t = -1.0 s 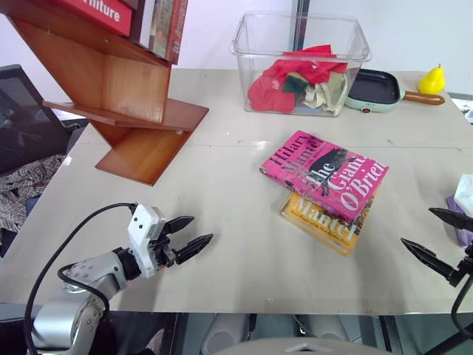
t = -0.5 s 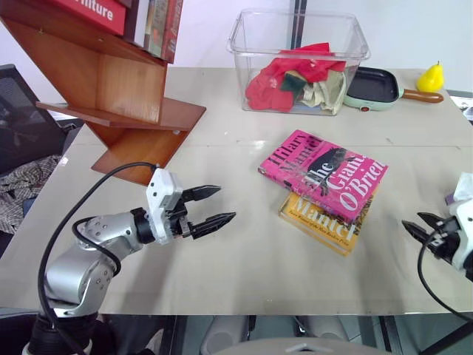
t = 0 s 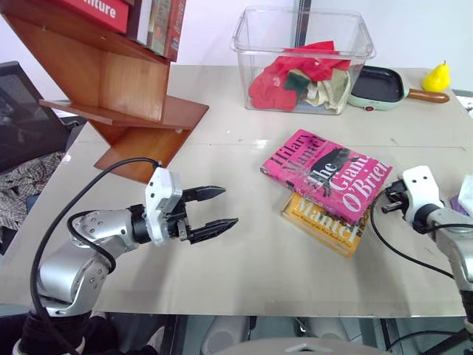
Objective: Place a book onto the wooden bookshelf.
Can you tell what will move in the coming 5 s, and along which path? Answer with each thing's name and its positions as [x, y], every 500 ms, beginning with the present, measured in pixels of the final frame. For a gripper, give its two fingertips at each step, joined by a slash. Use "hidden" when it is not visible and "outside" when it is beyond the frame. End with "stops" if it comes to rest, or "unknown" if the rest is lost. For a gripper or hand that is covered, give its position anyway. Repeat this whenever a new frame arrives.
pink hardcover book: [327, 175] [291, 169] [277, 171] [264, 172] [255, 173] [255, 172] [260, 172] [272, 172] [272, 167] [239, 136] [193, 96]
yellow paperback book: [333, 209] [310, 193] [299, 191] [289, 188] [284, 188] [285, 187] [288, 187] [297, 189] [297, 189] [292, 189] [288, 188]
wooden bookshelf: [117, 83] [105, 87] [105, 87] [105, 87] [106, 86] [110, 85] [118, 83] [135, 82] [138, 83] [124, 80] [113, 81]
left gripper: [225, 190]/[239, 220] [220, 196]/[234, 226] [204, 201]/[218, 230] [187, 206]/[203, 234] [186, 207]/[203, 233] [205, 224]/[221, 231] [233, 211]/[240, 199] [245, 188]/[244, 170] [245, 179]/[243, 168] [209, 145]/[208, 132] [164, 102]/[163, 84]
right gripper: [373, 198]/[379, 188] [331, 195]/[336, 184] [322, 190]/[326, 179] [312, 185]/[317, 175] [305, 184]/[310, 174] [322, 181]/[327, 173] [344, 234]/[354, 197] [361, 253]/[374, 207] [357, 248]/[373, 203] [345, 234]/[361, 191] [336, 219]/[351, 177]

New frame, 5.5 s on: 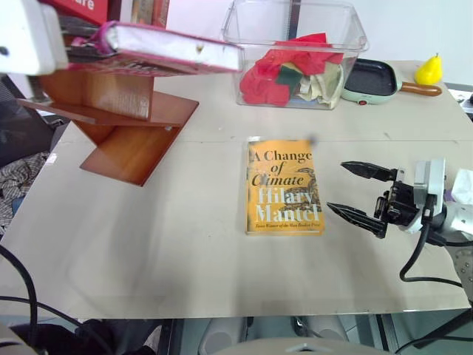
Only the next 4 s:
pink hardcover book: [148, 56] [139, 67] [63, 43] [85, 79] [82, 98] [78, 104] [75, 109] [75, 109] [81, 105]
wooden bookshelf: [102, 81] [96, 83] [95, 82] [93, 88] [90, 88] [89, 87] [88, 86] [90, 86] [101, 82]
left gripper: [118, 58]/[118, 35] [102, 57]/[100, 33] [26, 30]/[26, 4] [85, 84]/[85, 68] [98, 115]/[96, 85] [105, 133]/[100, 87] [112, 152]/[104, 89] [196, 194]/[178, 154] [228, 193]/[204, 165]
right gripper: [327, 203]/[341, 163] [323, 195]/[338, 155] [316, 190]/[330, 152] [321, 200]/[334, 162] [326, 200]/[339, 161] [328, 198]/[342, 158] [331, 196]/[344, 155] [340, 190]/[354, 147] [333, 180]/[350, 131]

